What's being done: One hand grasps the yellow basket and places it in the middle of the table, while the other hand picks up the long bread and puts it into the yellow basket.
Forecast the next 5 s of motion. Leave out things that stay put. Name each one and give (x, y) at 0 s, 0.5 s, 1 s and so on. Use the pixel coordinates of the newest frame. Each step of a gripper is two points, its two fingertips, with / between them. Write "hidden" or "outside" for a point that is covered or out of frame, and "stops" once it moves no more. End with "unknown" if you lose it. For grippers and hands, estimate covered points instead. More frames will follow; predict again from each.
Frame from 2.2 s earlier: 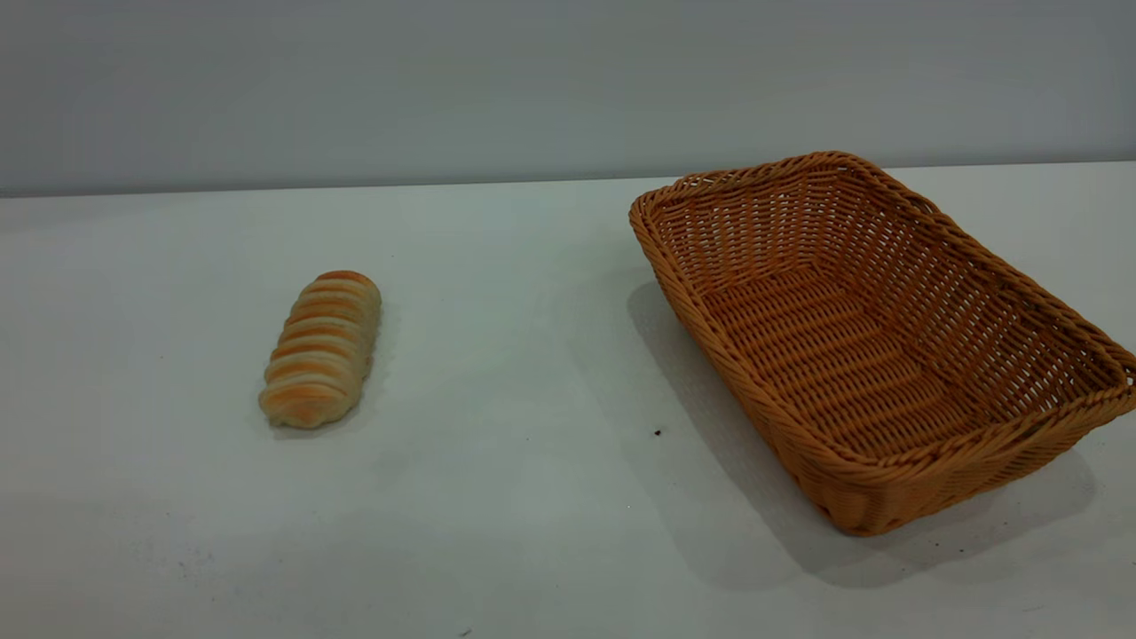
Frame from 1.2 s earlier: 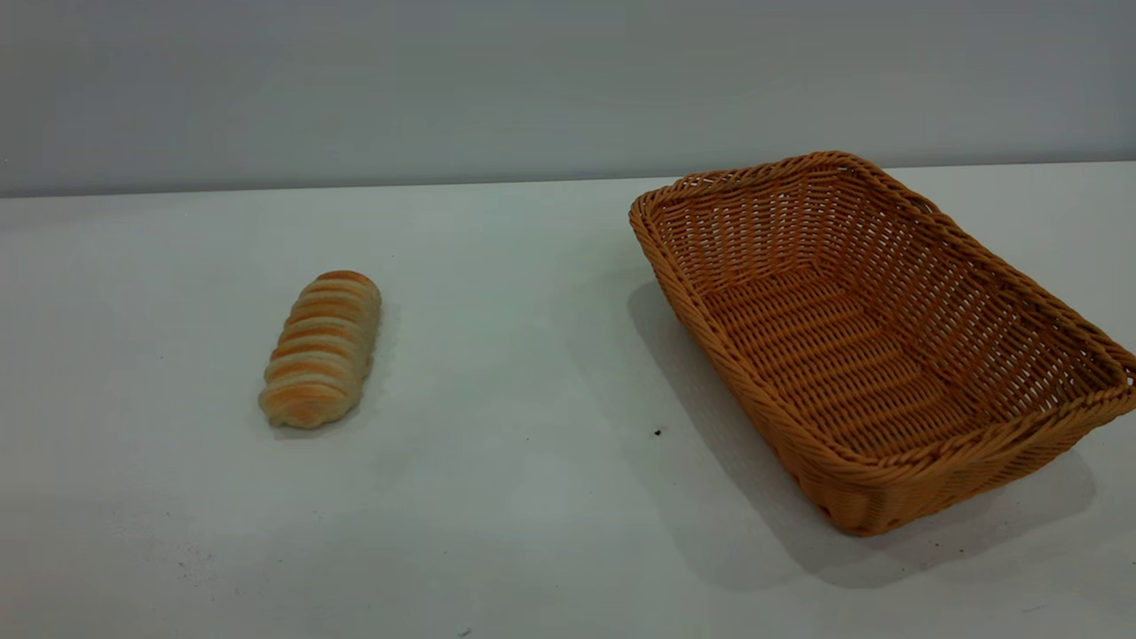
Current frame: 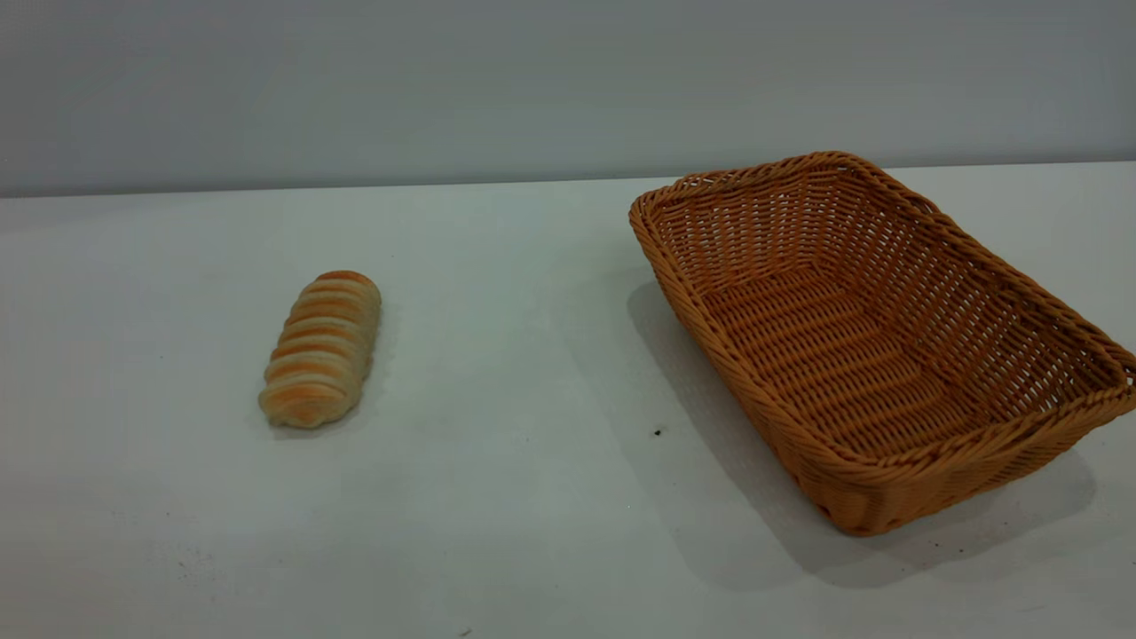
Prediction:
woven wicker basket: (873, 341) (873, 341) (873, 341) (873, 341) (873, 341) (873, 341) (873, 341) (873, 341) (830, 340) (717, 322) (600, 358)
robot's left gripper: outside outside outside outside outside outside outside/(0, 95) outside/(2, 96) outside/(2, 96) outside/(4, 106) outside/(7, 116)
robot's right gripper: outside outside outside outside outside outside (1056, 362)/outside (1017, 429)/(1095, 478) (1036, 440)/(1049, 448) (936, 291)/(947, 296) (781, 357)/(790, 359)

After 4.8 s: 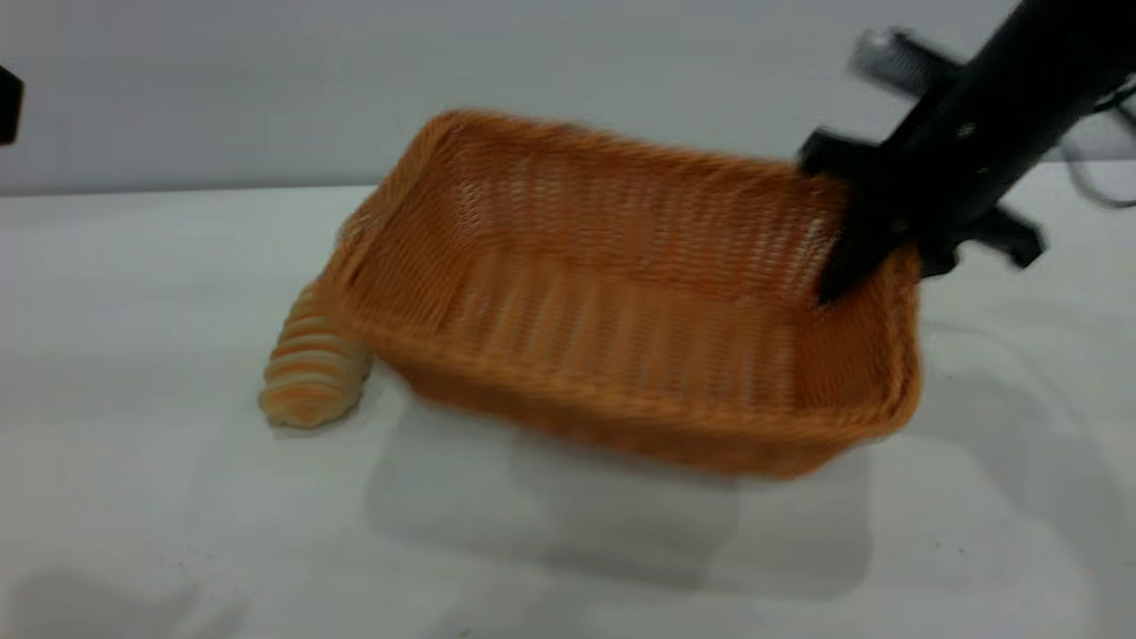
woven wicker basket: (623, 298) (576, 417) stops
long ridged bread: (321, 350) (321, 350) (321, 350) (321, 350) (321, 350) (322, 349) (323, 348) (324, 344) (313, 287) (391, 220) (466, 265)
robot's left gripper: outside/(6, 114) outside/(7, 119) outside/(37, 157) (98, 208)/(152, 195) (219, 269)/(266, 259) (259, 286)/(302, 280) (301, 325)/(340, 321) (333, 349)/(363, 344) (324, 311)/(329, 310) (332, 135)/(338, 134) (532, 259)/(537, 259)
robot's right gripper: (829, 294)/(839, 298) (747, 355)/(771, 360) (716, 277)/(783, 282) (734, 107)/(805, 105) outside outside outside outside outside outside outside

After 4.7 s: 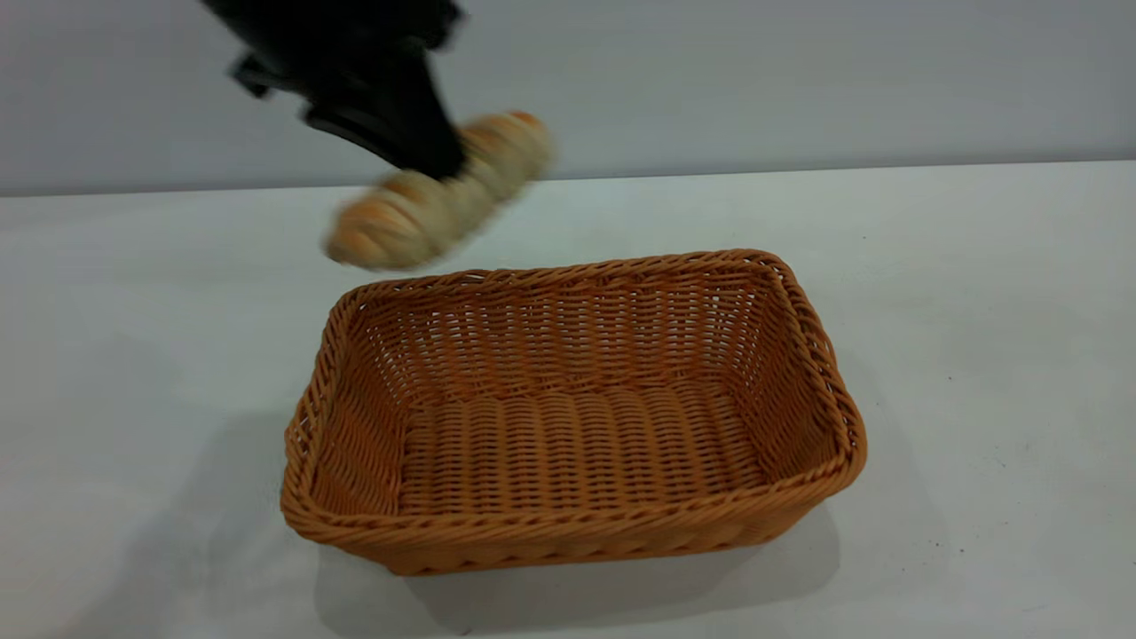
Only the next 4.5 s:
long ridged bread: (438, 192) (488, 322) (538, 453) stops
robot's left gripper: (441, 170)/(447, 169) (532, 338)/(543, 339) (495, 264)/(553, 280) outside outside outside outside outside outside outside

